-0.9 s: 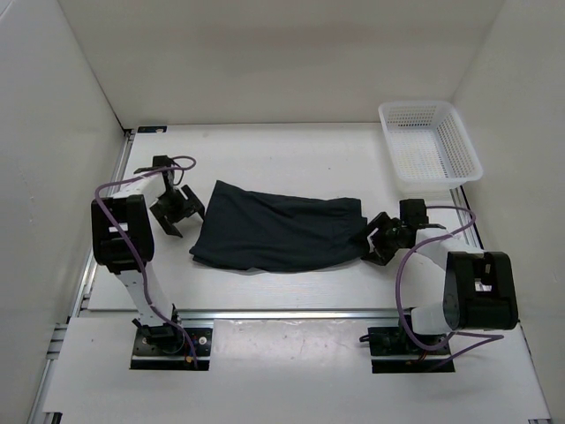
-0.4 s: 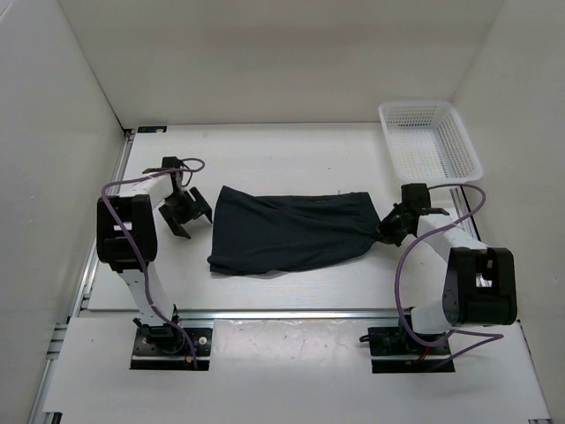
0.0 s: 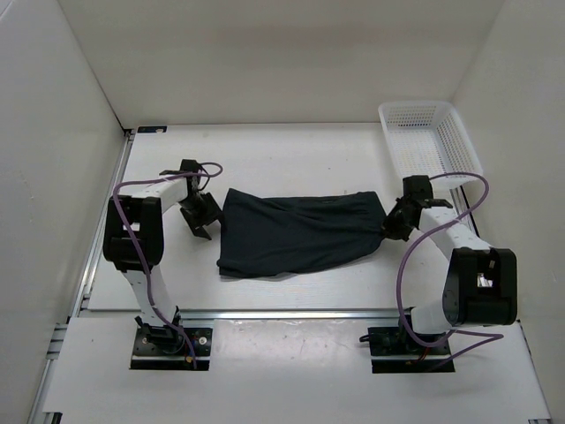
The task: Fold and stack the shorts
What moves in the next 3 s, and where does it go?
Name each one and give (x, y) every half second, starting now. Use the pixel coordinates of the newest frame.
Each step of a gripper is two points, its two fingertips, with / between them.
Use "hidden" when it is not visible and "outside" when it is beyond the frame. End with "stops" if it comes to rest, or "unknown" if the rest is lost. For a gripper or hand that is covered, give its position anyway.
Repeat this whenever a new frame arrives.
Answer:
dark shorts: (296, 232) (281, 232) (259, 240) stops
robot's left gripper: (211, 238)/(224, 228) (217, 235)/(222, 232) (218, 235)/(222, 232) (192, 240)/(212, 224) (209, 223)/(226, 217) (220, 238)/(222, 237) (211, 208)/(220, 205)
robot's right gripper: (383, 234)/(383, 234) (347, 195)/(347, 195) (263, 202)/(263, 202) (253, 221)/(281, 209) (305, 227)/(322, 227) (287, 230)/(287, 230) (290, 200)/(318, 201)

